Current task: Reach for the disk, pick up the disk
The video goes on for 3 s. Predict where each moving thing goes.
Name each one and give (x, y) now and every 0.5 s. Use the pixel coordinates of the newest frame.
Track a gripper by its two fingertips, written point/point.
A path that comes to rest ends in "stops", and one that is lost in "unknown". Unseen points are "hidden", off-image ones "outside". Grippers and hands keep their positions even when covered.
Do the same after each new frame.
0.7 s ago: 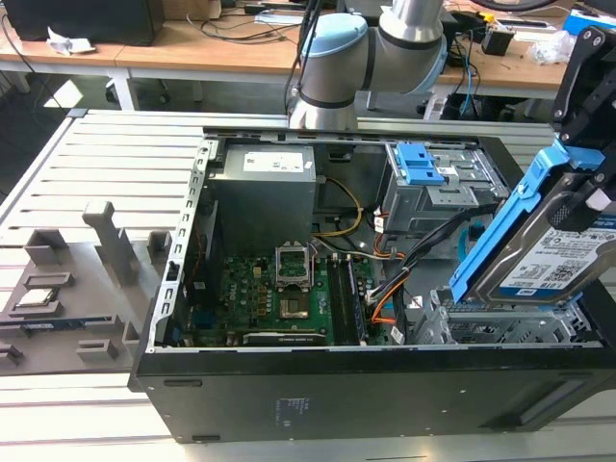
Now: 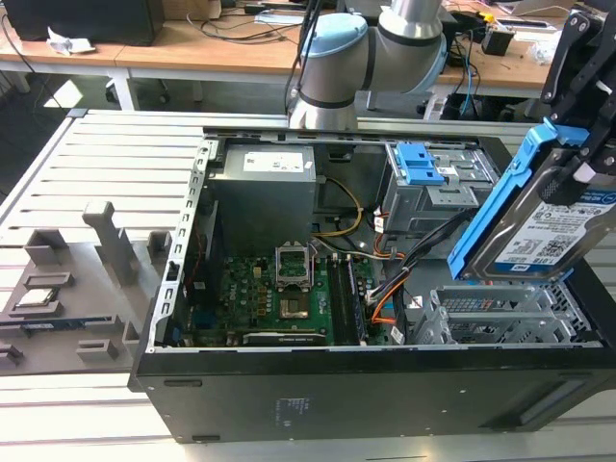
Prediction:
hard disk in blue caddy: (550, 206) (548, 198) (548, 197) (551, 206) (553, 215) (556, 224) (558, 231)
gripper: (548, 155)/(566, 178) (546, 149)/(563, 171) (546, 146)/(563, 168) (546, 147)/(563, 169) (566, 173)/(585, 200) (564, 178)/(583, 205) (554, 184)/(572, 211)

